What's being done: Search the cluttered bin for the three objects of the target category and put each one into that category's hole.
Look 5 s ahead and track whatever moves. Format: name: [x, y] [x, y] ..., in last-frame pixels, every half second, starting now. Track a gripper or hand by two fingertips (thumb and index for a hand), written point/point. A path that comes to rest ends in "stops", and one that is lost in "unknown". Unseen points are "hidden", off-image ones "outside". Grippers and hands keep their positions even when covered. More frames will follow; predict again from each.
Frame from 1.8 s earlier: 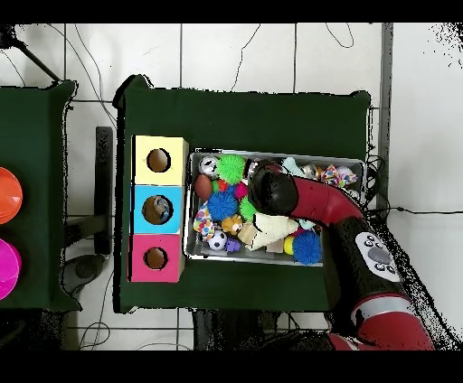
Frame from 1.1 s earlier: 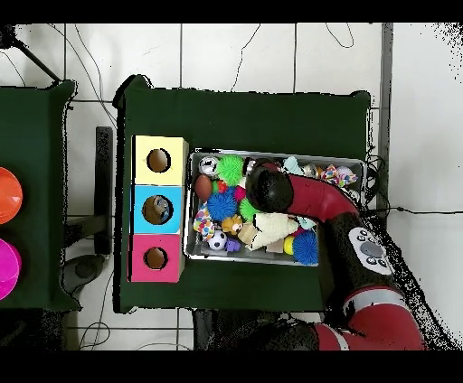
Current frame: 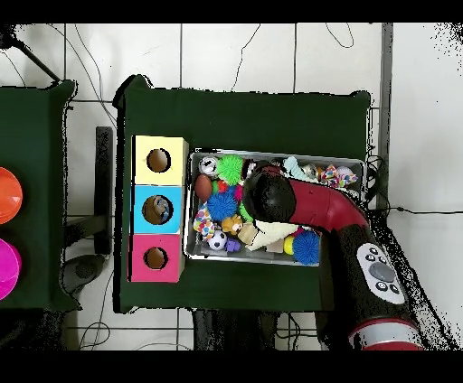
gripper: [264, 163]/[266, 163] [260, 164]/[274, 166] [256, 169]/[270, 171] [252, 175]/[266, 178] [254, 175]/[267, 178] [261, 168]/[275, 171] [266, 164]/[279, 167] [265, 165]/[272, 166] [267, 164]/[267, 164] stops

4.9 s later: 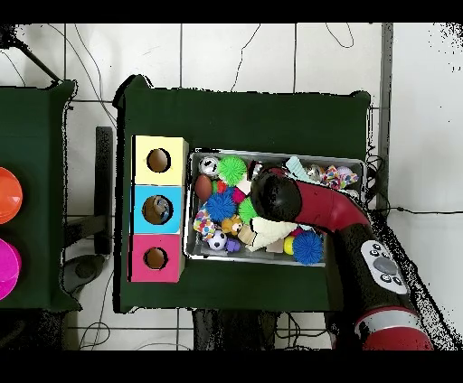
gripper: [269, 165]/[269, 165] [268, 164]/[272, 165] [265, 165]/[278, 168] [261, 171]/[275, 174] [258, 172]/[271, 175] [256, 170]/[269, 173] [257, 167]/[270, 170] [259, 167]/[268, 169] [265, 167]/[265, 167] [266, 167]/[266, 167] [268, 161]/[268, 161]

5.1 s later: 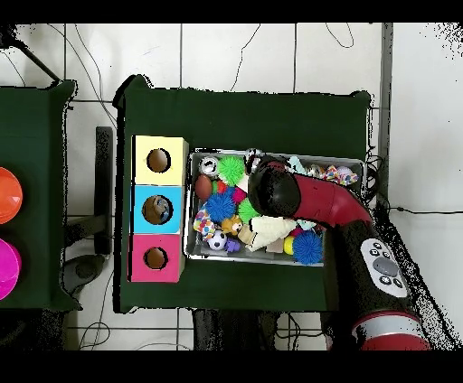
clear plastic bottle: [256, 159] [259, 153] [255, 155] [247, 164] [235, 170] [224, 174] [218, 174] [211, 179] [206, 188] [203, 194] [192, 198]
gripper: [270, 158]/[270, 158] [274, 152]/[274, 152] [270, 155]/[270, 155] [262, 164]/[262, 164] [251, 169]/[251, 169] [241, 173]/[241, 173] [237, 174]/[237, 174] [232, 177]/[232, 177] [226, 190]/[226, 190] [220, 200]/[220, 200] [208, 202]/[208, 202]

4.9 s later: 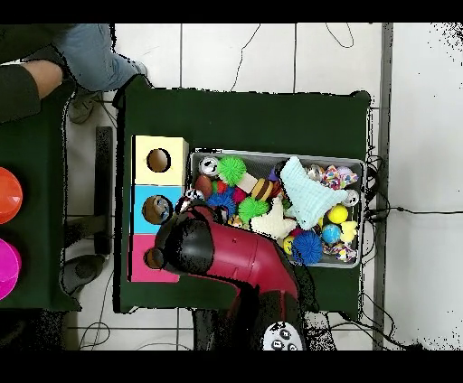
clear plastic bottle: [194, 198] [184, 199] [182, 202] [178, 205] [171, 206] [164, 206] [163, 206] [160, 207] stops
gripper: [212, 201]/[212, 201] [203, 201]/[203, 201] [201, 204]/[201, 204] [197, 207]/[197, 207] [188, 208]/[188, 208] [181, 210]/[181, 210] [181, 210]/[181, 210] [178, 210]/[178, 210] [166, 210]/[181, 215] [166, 209]/[181, 215] [175, 207]/[190, 213]

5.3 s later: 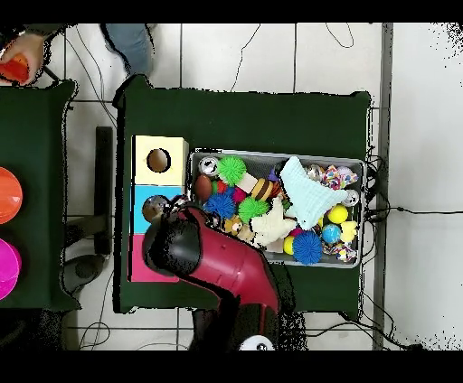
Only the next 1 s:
orange cup: [14, 69] [35, 25] hidden
human hand: [1, 61]/[22, 83] [21, 25]/[41, 36] outside
gripper: [196, 200]/[210, 208] [251, 189]/[264, 200] [281, 189]/[293, 200]

